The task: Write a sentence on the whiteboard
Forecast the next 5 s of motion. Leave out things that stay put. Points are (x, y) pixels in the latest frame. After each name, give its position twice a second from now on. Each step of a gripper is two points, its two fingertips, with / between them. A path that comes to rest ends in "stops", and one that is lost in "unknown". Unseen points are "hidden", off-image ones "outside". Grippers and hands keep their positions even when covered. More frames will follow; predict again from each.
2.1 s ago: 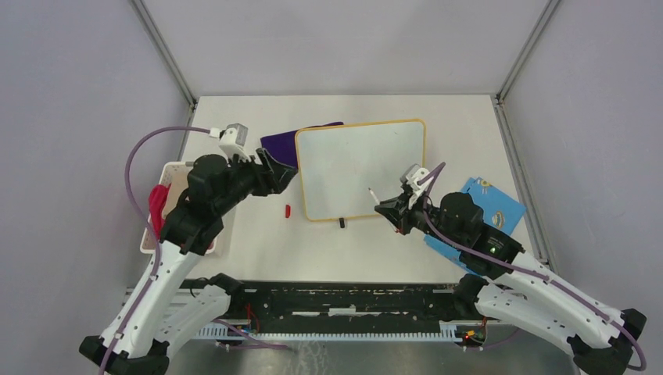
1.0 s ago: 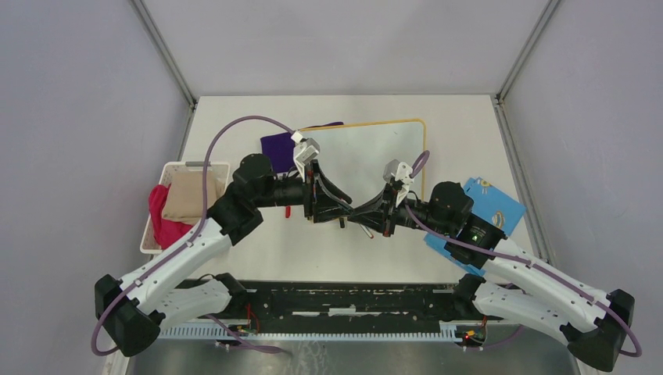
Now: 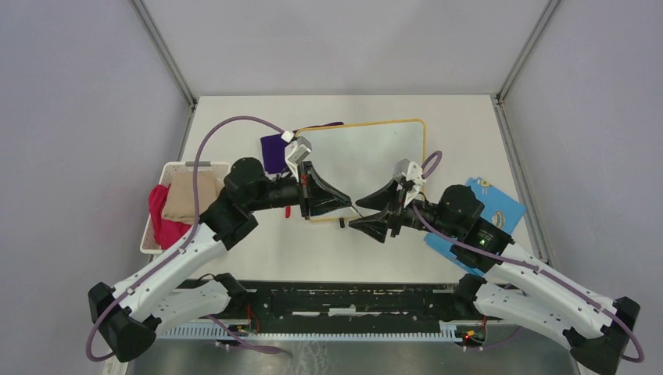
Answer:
white marker with red tip: (348, 202) (332, 155) (340, 116) (336, 106) (337, 104) (340, 105) (343, 105) (343, 107) stops
robot's left gripper: (351, 200)/(351, 200) (316, 146)/(316, 146) (317, 108)/(317, 108) (309, 99)/(309, 99) (312, 98)/(312, 98) (315, 97)/(315, 97) stops
robot's right gripper: (350, 222)/(356, 203) (360, 195)/(374, 170) (353, 154)/(368, 126) (343, 127)/(352, 103) (345, 109)/(345, 92) (341, 106)/(339, 96) (336, 103)/(336, 97) (334, 103)/(334, 99) stops

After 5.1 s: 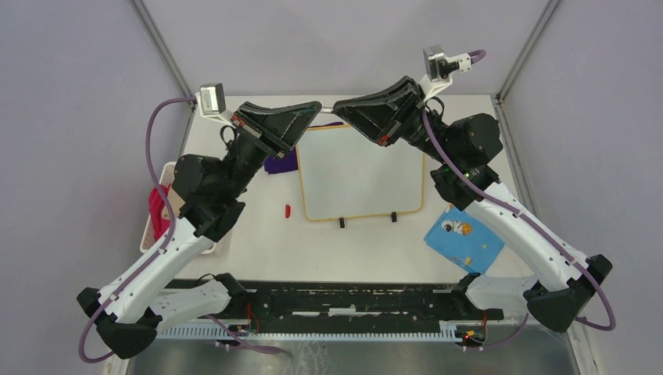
white marker with red tip: (343, 111) (362, 114) (376, 137) (383, 177) (383, 187) (385, 191) (388, 194) (392, 196) stops
robot's left gripper: (318, 101)/(318, 101) (314, 107)/(319, 112) (264, 146)/(286, 150) (258, 172)/(287, 171) (267, 174)/(298, 177) (275, 183)/(300, 186) (318, 214)/(336, 222) (281, 192)/(309, 191) (235, 176)/(266, 163) (243, 178)/(275, 174) (265, 171)/(291, 168)
robot's right gripper: (336, 105)/(336, 103) (346, 109)/(347, 107) (391, 118)/(394, 116) (375, 171)/(378, 170) (377, 177)/(380, 176) (371, 186)/(373, 184) (383, 187)/(386, 186) (386, 191)/(389, 189) stops

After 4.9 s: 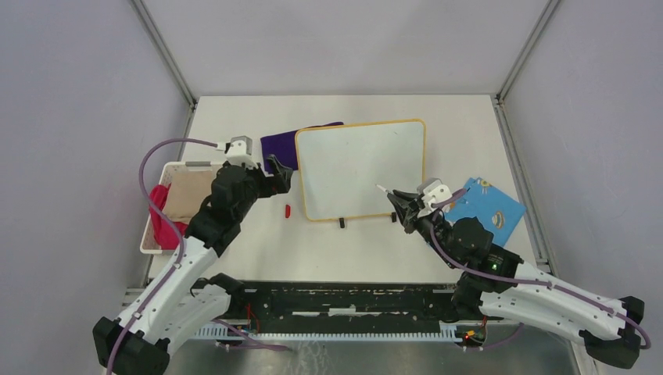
white marker with red tip: (395, 196) (393, 197) (391, 198) (390, 198) (389, 198) (389, 199) (388, 199) (385, 200) (383, 201) (379, 201) (373, 203)
robot's left gripper: (263, 172)/(291, 169) (278, 175)/(299, 172) (279, 162)/(296, 159) (281, 166)/(300, 164) (254, 133)/(280, 128) (268, 158)/(293, 160) (268, 172)/(292, 171) (290, 171)/(306, 175) (301, 168)/(308, 172) (308, 180)/(315, 184) (311, 186)/(316, 189)
robot's right gripper: (388, 193)/(391, 191) (387, 194)/(390, 192) (385, 195)/(387, 193) (383, 195)/(386, 193) (383, 195)/(385, 193) (382, 196)/(384, 194) (380, 198)/(382, 195) (376, 197)/(378, 194) (375, 197)/(378, 195) (373, 198)/(375, 196) (366, 200)/(368, 198)

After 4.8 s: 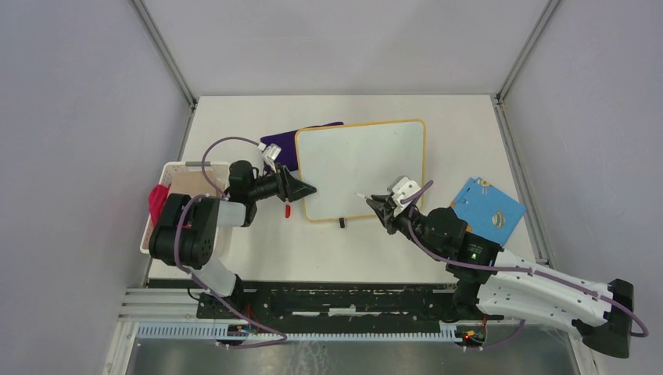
white marker with red tip: (375, 202) (370, 204) (363, 193) (344, 183) (330, 175) (325, 169) (329, 168) (341, 167) (339, 170) (338, 173) (340, 181)
robot's right gripper: (368, 199)/(370, 197) (363, 202)/(365, 199) (359, 190)/(361, 188) (337, 175)/(340, 173) (320, 161)/(323, 160) (321, 158)/(323, 157) (323, 156)/(326, 155) (338, 156)/(341, 155) (332, 162)/(335, 161) (331, 166)/(334, 165) (334, 174)/(337, 172)

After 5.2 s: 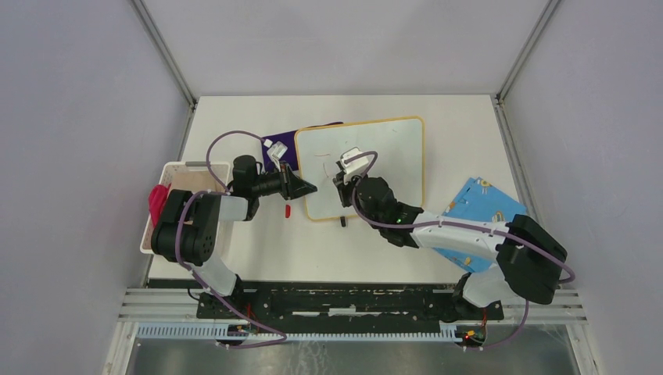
white marker with red tip: (342, 185) (348, 177) (349, 176) (351, 180) (352, 180) (350, 176) (350, 175) (354, 171) (356, 168) (356, 172) (359, 178)
robot's right gripper: (336, 178)/(338, 176) (343, 168)/(346, 167) (343, 169)/(346, 167) (344, 174)/(347, 172) (348, 171)/(350, 170) (346, 168)/(349, 167) (343, 169)/(346, 168) (352, 160)/(355, 158) (351, 161)/(353, 160) (352, 164)/(354, 163) (356, 172)/(358, 171)

